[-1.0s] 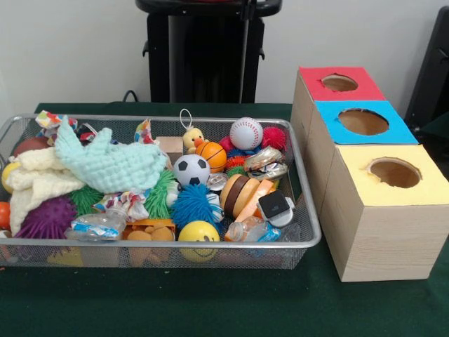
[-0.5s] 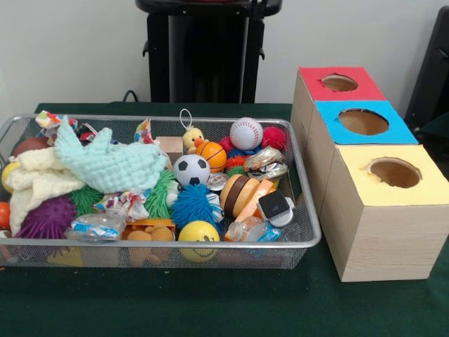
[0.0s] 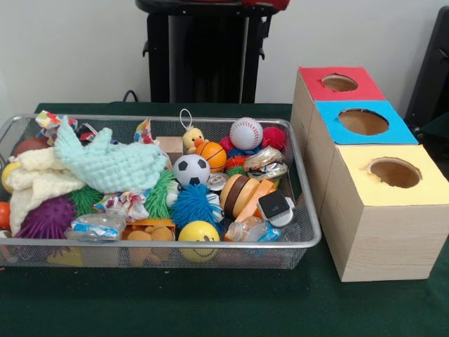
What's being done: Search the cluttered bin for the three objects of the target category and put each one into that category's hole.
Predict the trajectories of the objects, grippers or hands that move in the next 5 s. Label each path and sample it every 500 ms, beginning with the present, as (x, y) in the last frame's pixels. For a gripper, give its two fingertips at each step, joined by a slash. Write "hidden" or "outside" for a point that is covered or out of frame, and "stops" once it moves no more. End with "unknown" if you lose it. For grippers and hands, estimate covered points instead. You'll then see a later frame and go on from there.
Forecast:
gripper: (259, 35)/(259, 35) (257, 48)/(257, 48) (255, 75)/(255, 75) (250, 104)/(250, 104) (250, 104)/(250, 104) (243, 106)/(243, 106) (245, 105)/(245, 105) (255, 93)/(255, 93) (259, 87)/(259, 87) (259, 91)/(259, 91) (269, 95)/(269, 95)

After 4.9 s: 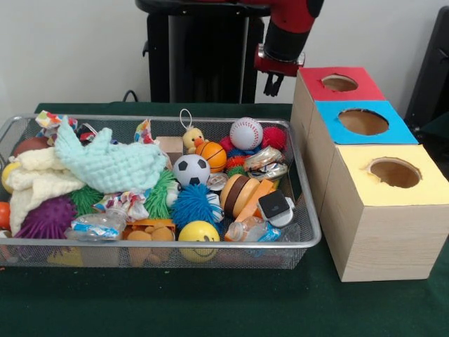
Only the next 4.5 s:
gripper: (269, 96)/(269, 96) (262, 61)/(262, 61) outside outside (170, 22)/(170, 22) (151, 55)/(151, 55) (146, 79)/(146, 79) (133, 98)/(133, 98) (115, 109)/(115, 109) (105, 130)/(105, 130)

